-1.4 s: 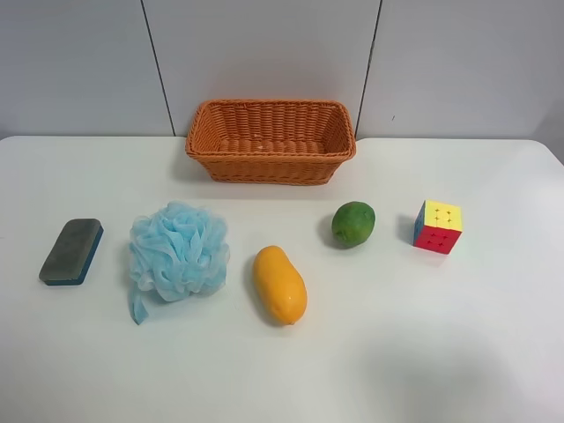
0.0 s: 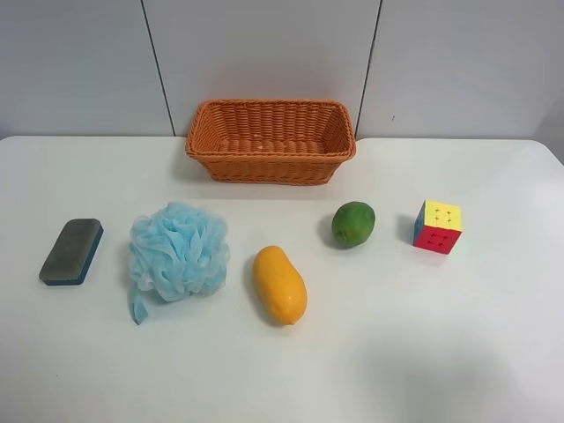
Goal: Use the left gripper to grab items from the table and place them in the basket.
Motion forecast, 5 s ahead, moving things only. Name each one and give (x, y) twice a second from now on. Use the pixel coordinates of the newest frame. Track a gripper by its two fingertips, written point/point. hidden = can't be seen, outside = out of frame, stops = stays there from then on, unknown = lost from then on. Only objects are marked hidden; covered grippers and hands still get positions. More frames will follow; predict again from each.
blue mesh bath sponge: (178, 253) (178, 253) (178, 253) (178, 253) (174, 255) (171, 258) (169, 244) (203, 126) (250, 89) (265, 100) (268, 114)
black left gripper: outside outside (29, 177)/(74, 180) (118, 220)/(188, 226) (132, 231)/(194, 236) (143, 241)/(195, 245) (154, 233)/(200, 235) (185, 111)/(234, 112) (235, 83)/(273, 77) (247, 91)/(288, 84) (247, 99)/(294, 93)

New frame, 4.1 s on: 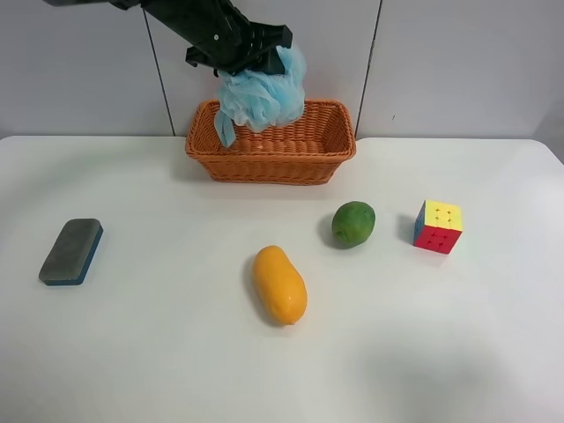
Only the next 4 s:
blue mesh bath sponge: (262, 89) (266, 103) (269, 117) (272, 129) stops
black left gripper: (248, 85)/(283, 78) (247, 93)/(289, 86) (246, 101)/(295, 95) (229, 98)/(286, 94) (147, 53)/(215, 59) (27, 87)/(96, 92) outside outside outside

